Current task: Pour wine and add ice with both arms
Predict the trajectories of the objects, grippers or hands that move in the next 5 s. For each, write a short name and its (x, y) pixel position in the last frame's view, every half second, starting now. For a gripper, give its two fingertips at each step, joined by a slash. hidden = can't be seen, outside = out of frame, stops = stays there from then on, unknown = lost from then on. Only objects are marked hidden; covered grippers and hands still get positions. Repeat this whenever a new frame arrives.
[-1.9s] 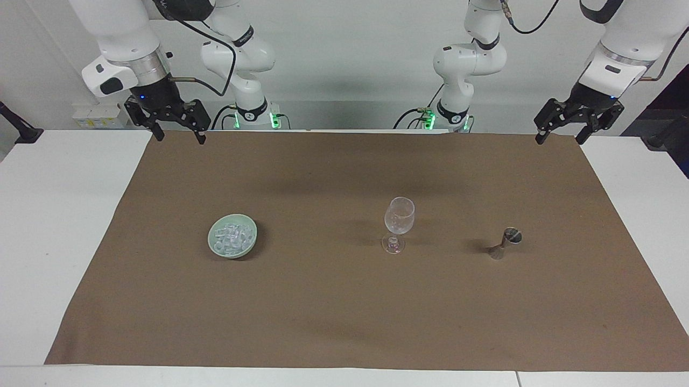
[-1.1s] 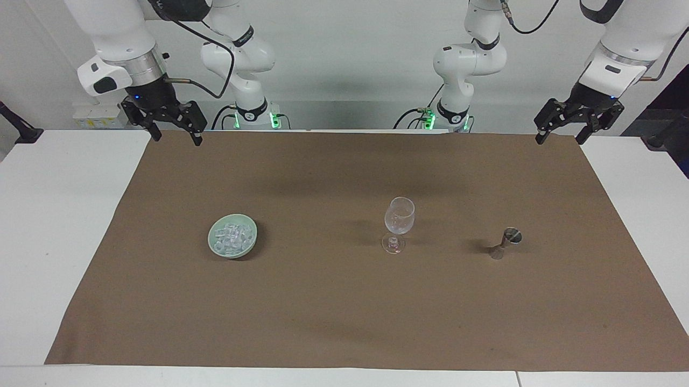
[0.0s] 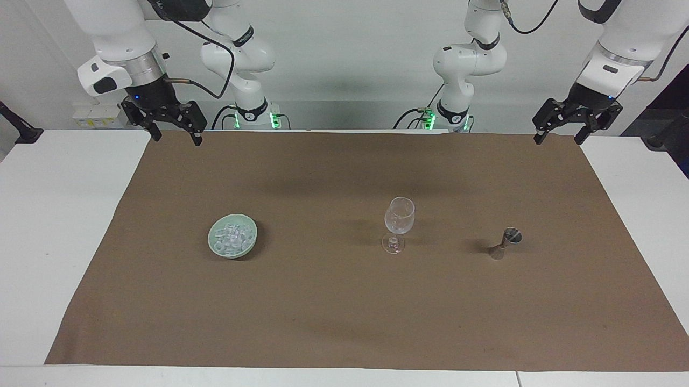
robot's left gripper: (539, 141)/(576, 141) (542, 140)/(580, 140) (548, 140)/(585, 138) (551, 161)/(588, 159) (546, 175)/(584, 174) (547, 181)/(587, 184) (554, 184)/(595, 192) (562, 193)/(598, 208) (554, 210)/(581, 233) (547, 223)/(568, 252) (528, 226)/(541, 255)

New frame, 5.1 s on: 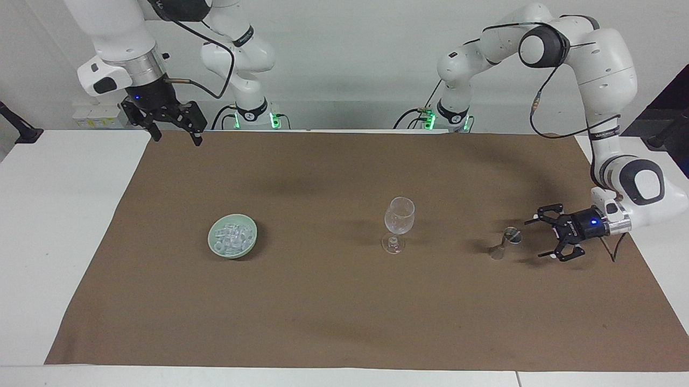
metal jigger: (505, 243) (505, 243) (505, 243) (505, 243) (505, 243) (505, 243) (503, 242) (494, 232) (480, 215) (454, 212) (445, 212)
robot's left gripper: (526, 225)/(539, 255) (511, 230)/(524, 259) (503, 235)/(517, 263) (498, 236)/(510, 261) (497, 239)/(505, 255) (499, 244)/(502, 250) (496, 243)/(499, 249) (491, 234)/(494, 240) (474, 216)/(476, 222) (447, 212)/(448, 219) (439, 213)/(441, 220)

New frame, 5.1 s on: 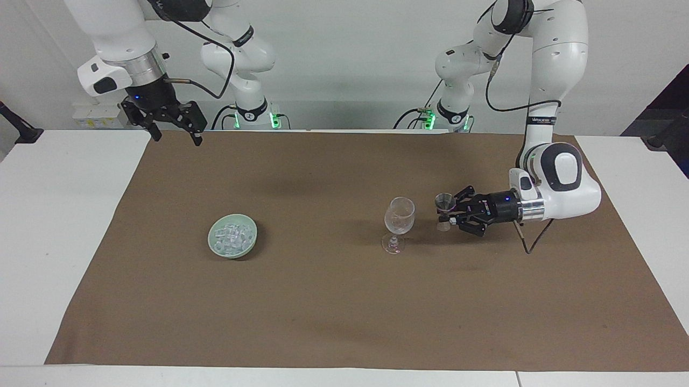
metal jigger: (444, 212) (436, 209) (435, 207) (435, 207) (435, 206) (432, 203) (427, 202) (427, 202) (426, 204) stops
robot's left gripper: (438, 212)/(440, 219) (430, 211)/(432, 218) (430, 209)/(432, 216) (430, 211)/(432, 217) (430, 209)/(432, 216) (428, 207)/(430, 213) stops

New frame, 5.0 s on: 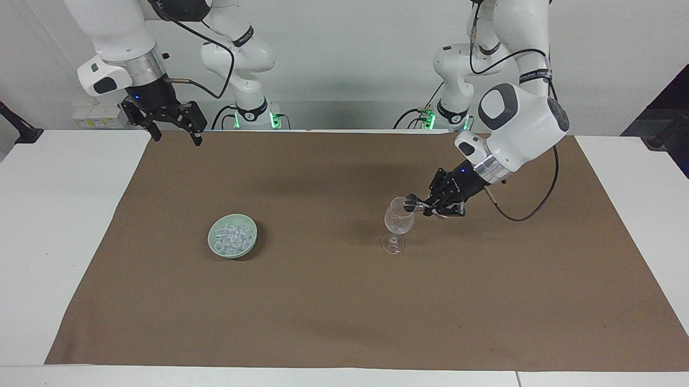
metal jigger: (426, 207) (429, 208) (431, 207) (432, 205) (432, 204) (434, 202) (435, 201) (435, 198) (435, 197) (436, 198) (440, 199)
robot's left gripper: (424, 208)/(426, 215) (428, 209)/(430, 215) (429, 208)/(431, 214) (431, 205)/(433, 212) (431, 204)/(433, 211) (432, 204)/(434, 210) stops

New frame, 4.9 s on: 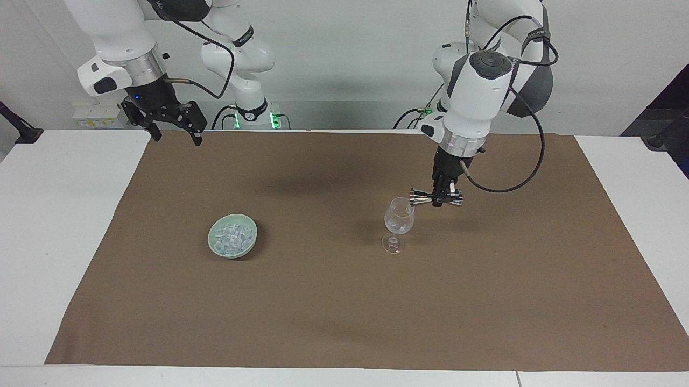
metal jigger: (436, 198) (458, 204) (482, 216) (508, 222) (513, 227) (507, 231) stops
robot's left gripper: (435, 199)/(437, 205) (449, 203)/(452, 209) (480, 214)/(483, 221) (510, 229)/(513, 235) (506, 227)/(509, 233) (500, 232)/(503, 238) (501, 232)/(504, 238) (504, 234)/(508, 240) (503, 234)/(506, 240) (505, 228)/(516, 247) (532, 222)/(544, 239)
robot's right gripper: (160, 138)/(198, 143) (160, 138)/(198, 143) (160, 138)/(198, 143) (160, 138)/(198, 143) (160, 138)/(198, 143) (160, 138)/(198, 143) (160, 137)/(197, 142) (168, 163)/(205, 167) (192, 202)/(228, 204) (212, 225)/(244, 226) (218, 230)/(249, 232)

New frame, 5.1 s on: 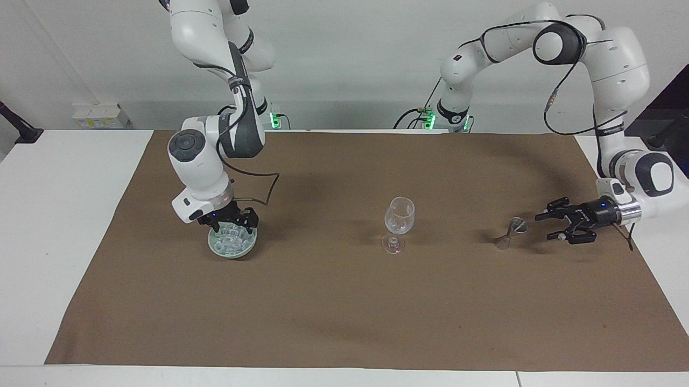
clear ice cube: (230, 233) (230, 233) (230, 233) (230, 233) (227, 231) (245, 217) (311, 202) (371, 193) (395, 196) (401, 203) (400, 216)
robot's left gripper: (536, 220)/(547, 237) (566, 193)/(577, 212) (561, 169)/(577, 189) (569, 146)/(597, 162) (557, 147)/(588, 152) (546, 143)/(578, 144) (538, 155)/(572, 157) (537, 162)/(575, 163) (539, 165)/(576, 166) (537, 173)/(574, 174) (541, 173)/(579, 174)
robot's right gripper: (219, 230)/(250, 232) (221, 230)/(247, 232) (229, 232)/(236, 232) (227, 233)/(237, 234) (226, 235)/(233, 235) (237, 212)/(245, 213) (312, 200)/(319, 201) (373, 190)/(382, 190) (396, 195)/(405, 195) (398, 203)/(405, 203) (391, 202)/(413, 202)

